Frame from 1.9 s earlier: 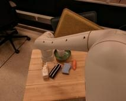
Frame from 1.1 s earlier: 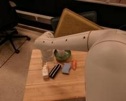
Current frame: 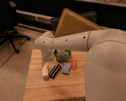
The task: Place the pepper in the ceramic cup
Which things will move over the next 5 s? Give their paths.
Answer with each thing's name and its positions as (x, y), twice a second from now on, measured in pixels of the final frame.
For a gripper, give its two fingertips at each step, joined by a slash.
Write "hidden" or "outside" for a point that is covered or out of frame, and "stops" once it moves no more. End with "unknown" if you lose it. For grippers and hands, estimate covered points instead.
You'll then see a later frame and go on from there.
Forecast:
robot's right gripper: (43, 67)/(56, 65) (43, 61)/(55, 59) (44, 54)/(57, 51) (44, 56)/(57, 55) (54, 52)/(65, 52) (61, 48)/(71, 49) (61, 48)/(71, 50) (66, 54)/(76, 58) (70, 59)/(80, 63) (68, 59)/(77, 63) (68, 59)/(77, 63)

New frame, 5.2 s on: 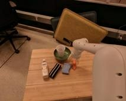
orange-red pepper: (74, 65) (74, 65) (74, 65) (74, 64) (75, 62) (73, 55) (71, 49) (70, 49) hidden (70, 41) (63, 43)
robot's right gripper: (68, 60)/(77, 63) (69, 60)/(78, 64) (70, 62)/(79, 65) (73, 63)/(76, 64) (75, 60)/(76, 60) (74, 53)/(75, 53) (71, 46)/(71, 46) (72, 47)/(72, 47) (77, 42)/(77, 42) (71, 37)/(72, 37) (62, 40)/(63, 40)

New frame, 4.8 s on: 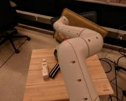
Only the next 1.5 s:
orange-red pepper: (64, 42) (61, 44) (61, 45) (61, 45)
robot's right gripper: (65, 38)/(66, 38) (60, 41)/(61, 41) (60, 44)/(63, 44) (57, 44)/(67, 43)

